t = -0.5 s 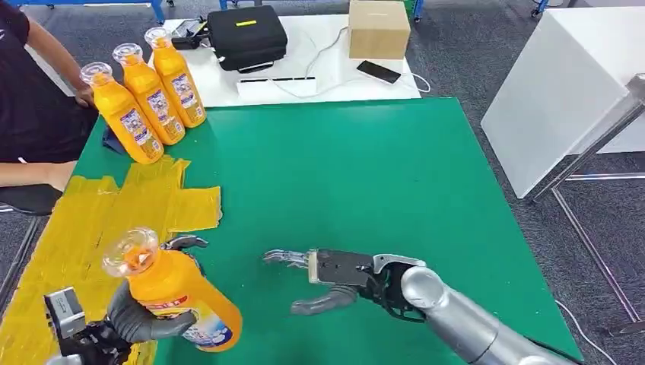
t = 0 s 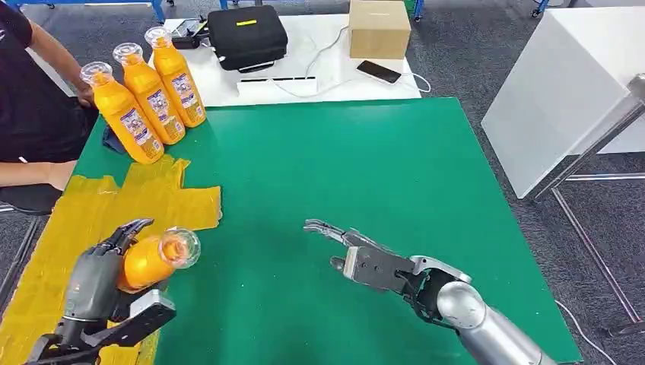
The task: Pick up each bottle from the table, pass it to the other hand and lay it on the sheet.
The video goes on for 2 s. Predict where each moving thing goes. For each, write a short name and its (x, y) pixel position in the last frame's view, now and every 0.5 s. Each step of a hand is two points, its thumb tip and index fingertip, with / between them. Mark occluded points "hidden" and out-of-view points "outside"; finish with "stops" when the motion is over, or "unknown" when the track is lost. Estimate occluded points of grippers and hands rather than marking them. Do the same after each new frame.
orange detergent bottle: (151, 261) (145, 270) (153, 264) (164, 253) (164, 251)
left robot hand: (154, 289)/(153, 221) (165, 292)/(169, 227) (178, 295)/(178, 234) (193, 290)/(175, 230) (202, 279)/(165, 216)
right robot hand: (332, 261)/(303, 228) (337, 263)/(305, 224) (339, 265)/(304, 224) (341, 277)/(310, 228) (346, 291)/(321, 231)
human hand on the left: (89, 164)/(93, 181) (89, 164)/(93, 181) (89, 164)/(92, 181) (83, 162)/(84, 178) (75, 159)/(74, 175)

